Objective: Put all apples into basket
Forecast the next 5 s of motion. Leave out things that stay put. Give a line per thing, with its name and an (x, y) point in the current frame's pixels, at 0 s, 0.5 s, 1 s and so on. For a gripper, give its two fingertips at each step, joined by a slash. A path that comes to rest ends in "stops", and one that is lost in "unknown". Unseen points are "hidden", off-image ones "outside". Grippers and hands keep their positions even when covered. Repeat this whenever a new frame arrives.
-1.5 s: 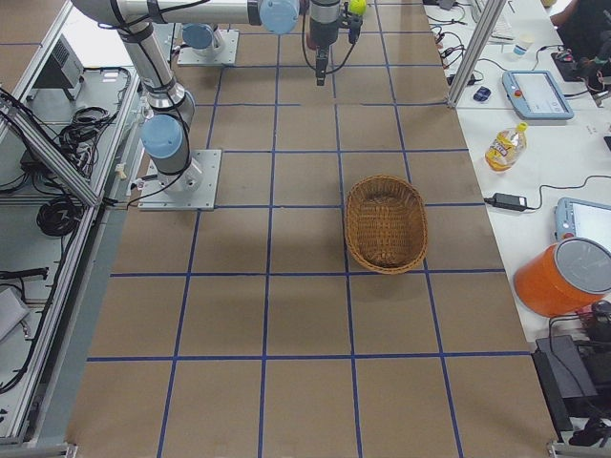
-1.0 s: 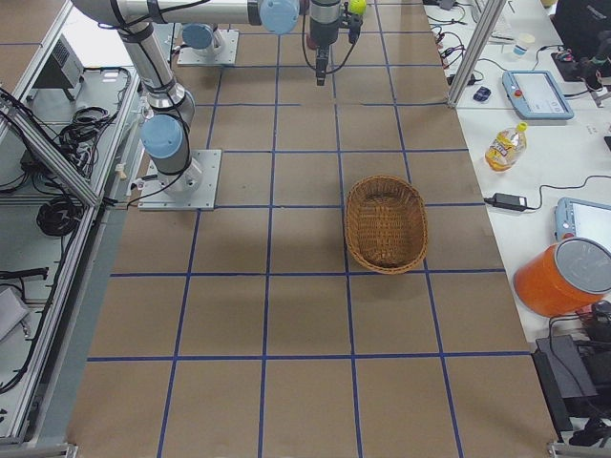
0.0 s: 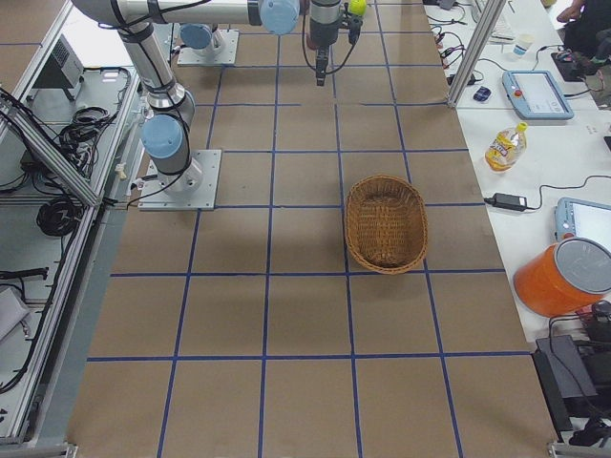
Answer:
robot's left gripper: outside outside outside outside outside outside outside outside/(318, 7) (316, 6)/(317, 17) (318, 20)/(319, 31) (316, 28)/(317, 39)

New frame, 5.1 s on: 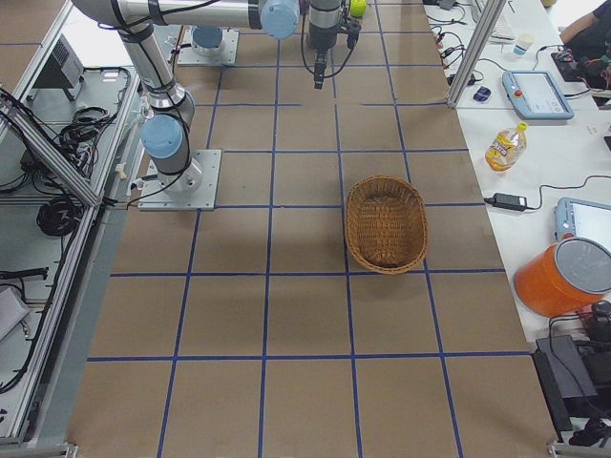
red apple: hidden hidden hidden (336, 63) (337, 83) (338, 102) (338, 102) (338, 102) (338, 102) (338, 102) (343, 104)
robot's left gripper: (316, 28)/(317, 39) (316, 27)/(317, 36) (324, 23)/(327, 30) (332, 55)/(337, 62) (335, 78)/(339, 86) (334, 81)/(338, 93) (344, 55)/(347, 66) (339, 4)/(339, 15) outside outside outside
robot's right gripper: (321, 69)/(318, 88) (326, 69)/(324, 88) (327, 78)/(325, 97) (326, 73)/(324, 92) (324, 72)/(322, 92) (324, 73)/(321, 93) (323, 80)/(319, 99) (333, 81)/(329, 99) (347, 83)/(343, 99) (344, 86)/(341, 102) (342, 93)/(339, 108)

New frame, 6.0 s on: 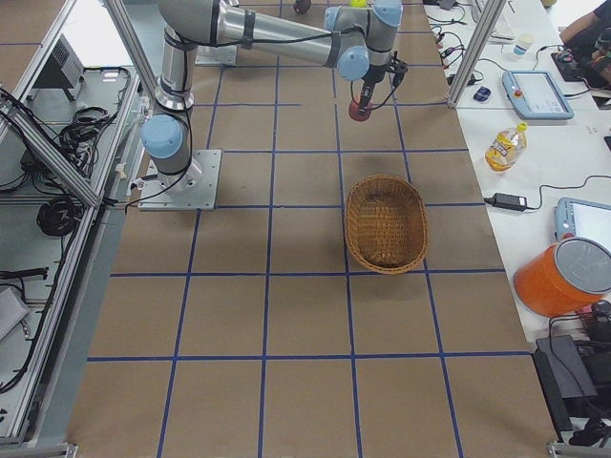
red apple: (359, 111) (373, 168) (378, 196) (382, 222) (386, 247) stops
dark purple apple: (302, 5) (303, 3) (312, 17) (322, 33) (331, 49) hidden hidden hidden hidden (337, 93) (337, 93)
robot's left gripper: outside/(299, 6) outside/(301, 5) outside (327, 4)/(322, 13) (333, 41)/(333, 50) (332, 64)/(334, 74) (336, 75)/(338, 86) (344, 71)/(346, 81) (354, 36)/(355, 46) outside/(357, 4) outside
robot's right gripper: (366, 103)/(362, 116) (380, 157)/(380, 173) (388, 216)/(390, 234) (391, 235)/(392, 253) (389, 226)/(390, 249) (383, 187)/(384, 210) (378, 138)/(377, 160) (369, 117)/(369, 138) (364, 98)/(362, 118) (357, 78)/(350, 96) (350, 79)/(344, 94)

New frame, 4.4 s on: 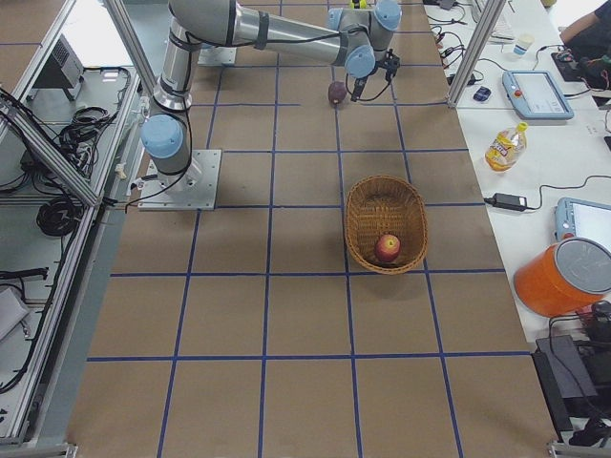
dark purple apple: (337, 93) (337, 93) (337, 93) (337, 93) (337, 93) (334, 92) (336, 90) (340, 89) (363, 115) (377, 150) (381, 189)
green apple: (357, 8) (357, 8) (357, 8) (357, 8) (357, 8) (357, 7) hidden hidden (347, 28) (344, 47) (340, 82)
robot's left gripper: (358, 2)/(357, 12) outside outside outside outside/(360, 7) (358, 3)/(355, 11) outside/(352, 1) outside (341, 14)/(346, 17) (345, 50)/(351, 58) (338, 79)/(342, 91)
robot's right gripper: (359, 81)/(353, 100) (352, 78)/(345, 94) (348, 80)/(342, 96) (345, 84)/(339, 99) (342, 83)/(336, 99) (337, 84)/(331, 100) (336, 85)/(331, 100) (342, 82)/(336, 97) (368, 103)/(361, 119) (386, 143)/(379, 160) (386, 182)/(381, 200)

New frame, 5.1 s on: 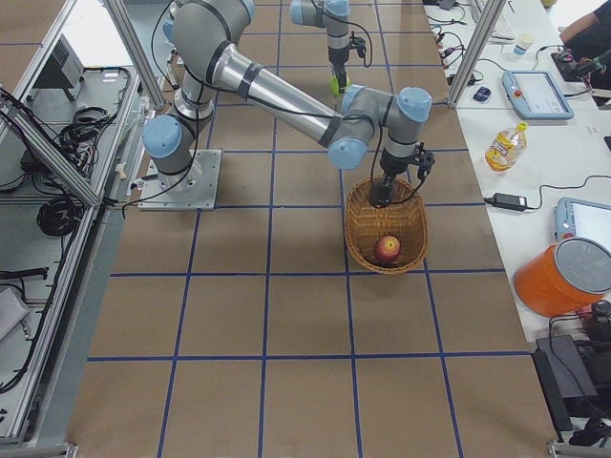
dark purple apple: (382, 194) (380, 215) (379, 223) stops
green apple: (340, 86) (345, 99) hidden hidden hidden hidden (346, 101) stops
robot's left gripper: (338, 79)/(342, 92) (346, 70)/(350, 83) (352, 39)/(358, 48) outside outside outside outside stops
robot's right gripper: (386, 186)/(381, 204) (383, 211)/(377, 229) (386, 214)/(378, 234) (383, 172)/(378, 193) (371, 107)/(366, 125) (358, 88)/(352, 104) (362, 85)/(349, 97) (361, 89)/(347, 100) (358, 95)/(344, 105) (356, 94)/(343, 105) (351, 96)/(338, 106)

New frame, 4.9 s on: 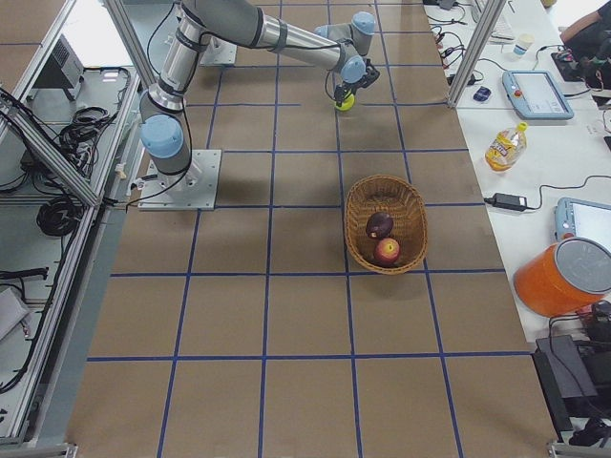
green apple: (345, 100) (345, 96) (347, 93) (367, 102) (376, 138) (379, 184) (375, 195) (368, 198) (366, 204) stops
robot's right gripper: (352, 95)/(339, 105) (349, 94)/(336, 104) (353, 88)/(340, 98) (374, 90)/(361, 103) (384, 137)/(375, 155) (387, 181)/(380, 199) (385, 186)/(377, 205) (382, 150)/(376, 171) (373, 128)/(369, 148) (384, 126)/(382, 145) (384, 132)/(381, 151)

